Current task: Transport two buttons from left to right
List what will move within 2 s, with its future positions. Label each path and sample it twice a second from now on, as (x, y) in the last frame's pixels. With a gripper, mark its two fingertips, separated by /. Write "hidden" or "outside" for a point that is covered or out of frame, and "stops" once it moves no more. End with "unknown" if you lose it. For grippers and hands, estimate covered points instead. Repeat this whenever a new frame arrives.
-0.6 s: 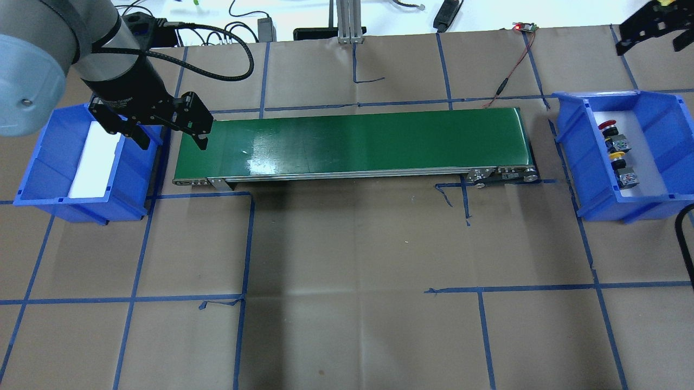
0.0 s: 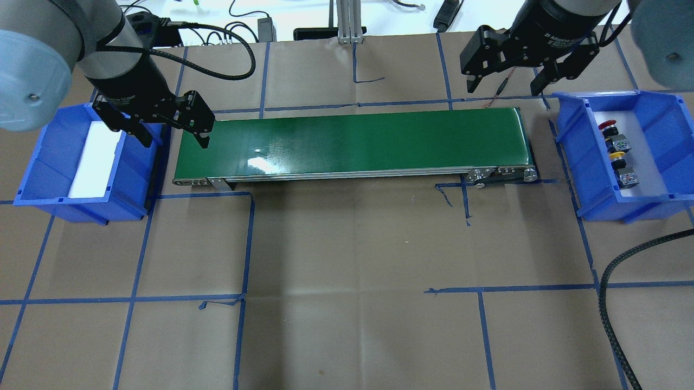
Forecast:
robot's right gripper: (473, 86)/(531, 90) (459, 106)/(517, 111) stops

